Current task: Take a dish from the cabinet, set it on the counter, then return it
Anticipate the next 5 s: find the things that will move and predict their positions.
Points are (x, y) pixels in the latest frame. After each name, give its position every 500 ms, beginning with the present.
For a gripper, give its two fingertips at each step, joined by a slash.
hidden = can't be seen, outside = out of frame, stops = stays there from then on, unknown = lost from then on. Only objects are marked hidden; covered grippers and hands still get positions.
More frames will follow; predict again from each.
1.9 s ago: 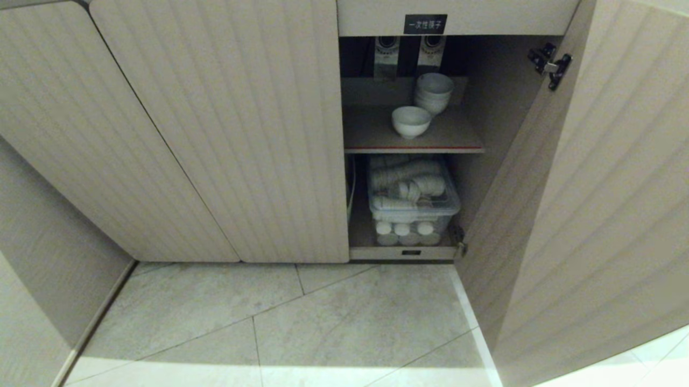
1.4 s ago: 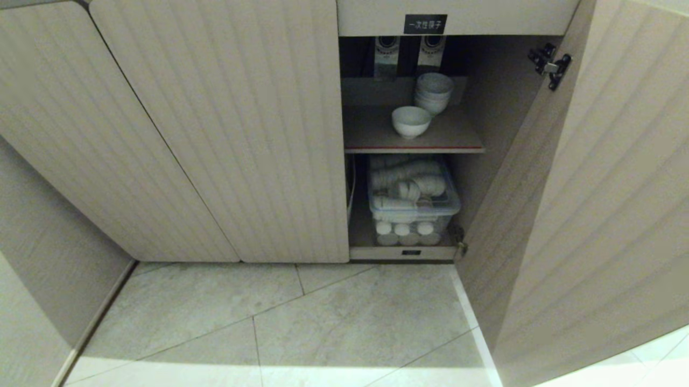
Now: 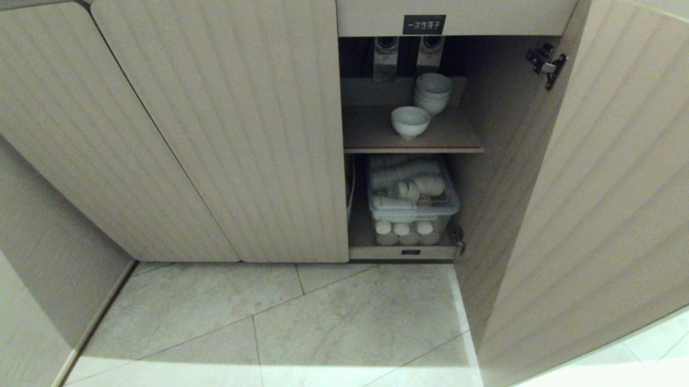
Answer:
ribbed beige cabinet door: (593, 205) (590, 203) (589, 201) (587, 199) (585, 192) (581, 183) (573, 170) (546, 166) (499, 155) (463, 136) (457, 129)
robot's right gripper: outside (672, 228)/(675, 228) (659, 232)/(661, 233) (646, 234)/(649, 234) (626, 239)/(628, 240) (598, 232)/(599, 233) (569, 205)/(570, 206) (548, 174)/(549, 176) (513, 146)/(515, 147) (473, 116)/(475, 117) (497, 91)/(499, 91)

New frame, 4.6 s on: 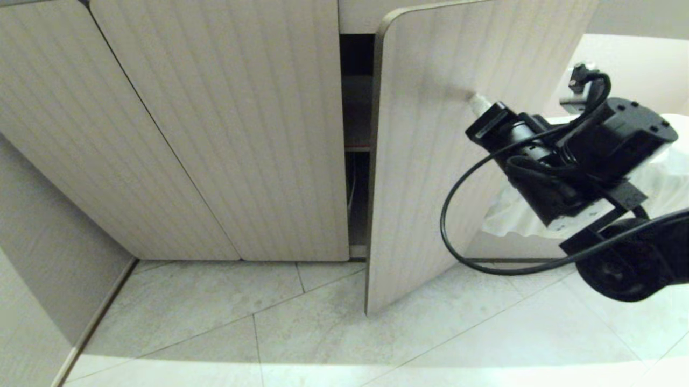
ribbed beige cabinet door: (459, 132) (457, 128) (453, 124) (450, 121) (449, 118) stops
robot's right gripper: (474, 100)/(475, 101) (511, 88)/(513, 89) (620, 91)/(622, 92) outside outside outside outside outside outside stops

